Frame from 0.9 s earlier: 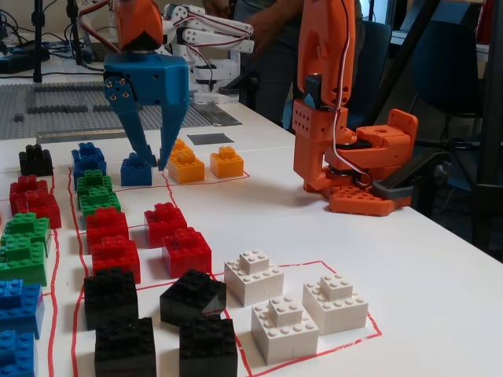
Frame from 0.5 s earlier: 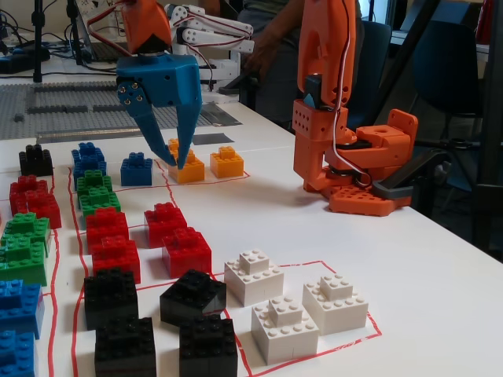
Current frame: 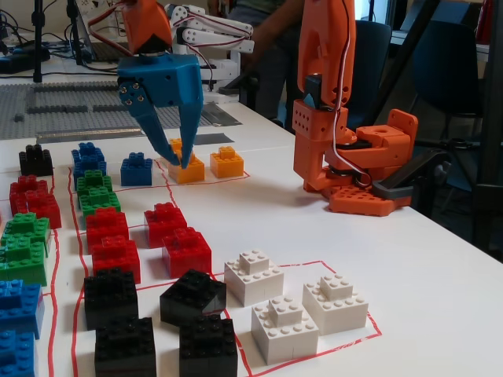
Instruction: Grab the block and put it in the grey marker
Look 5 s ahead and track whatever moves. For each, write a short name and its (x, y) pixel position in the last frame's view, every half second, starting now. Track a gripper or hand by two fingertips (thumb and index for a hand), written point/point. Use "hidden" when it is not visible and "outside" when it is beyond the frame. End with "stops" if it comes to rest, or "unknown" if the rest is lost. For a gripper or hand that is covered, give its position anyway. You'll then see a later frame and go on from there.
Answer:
green block: (101, 205) (101, 205) (101, 205) (101, 205) (101, 205) (101, 205) (102, 205) (108, 206) (110, 205) (114, 186) (123, 149)
human hand: outside outside outside (141, 22)/(168, 63) (149, 40)/(166, 93) (145, 62)/(160, 97) (142, 39)/(163, 28) outside outside outside outside
gripper: (180, 169)/(180, 169) (163, 165)/(150, 165) (167, 187)/(138, 189) (144, 197)/(103, 200) (134, 203)/(85, 207) (130, 206)/(82, 210) (125, 207)/(82, 211) (133, 213)/(95, 218) (130, 218)/(102, 222) (147, 208)/(121, 214) (139, 161)/(112, 162)

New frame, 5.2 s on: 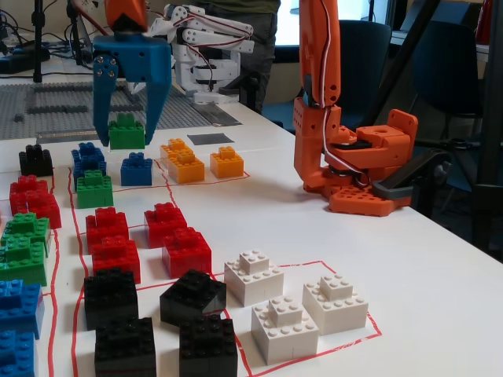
green block: (127, 133) (163, 105) (198, 87) (216, 108) (208, 128) (207, 131) stops
gripper: (144, 149)/(120, 148) (177, 120)/(157, 120) (208, 100)/(191, 99) (227, 116)/(211, 116) (221, 136)/(206, 136) (219, 137)/(194, 138) (222, 115)/(193, 117) (199, 107)/(199, 107) (177, 126)/(177, 126) (171, 140)/(171, 140) (174, 144)/(174, 144)

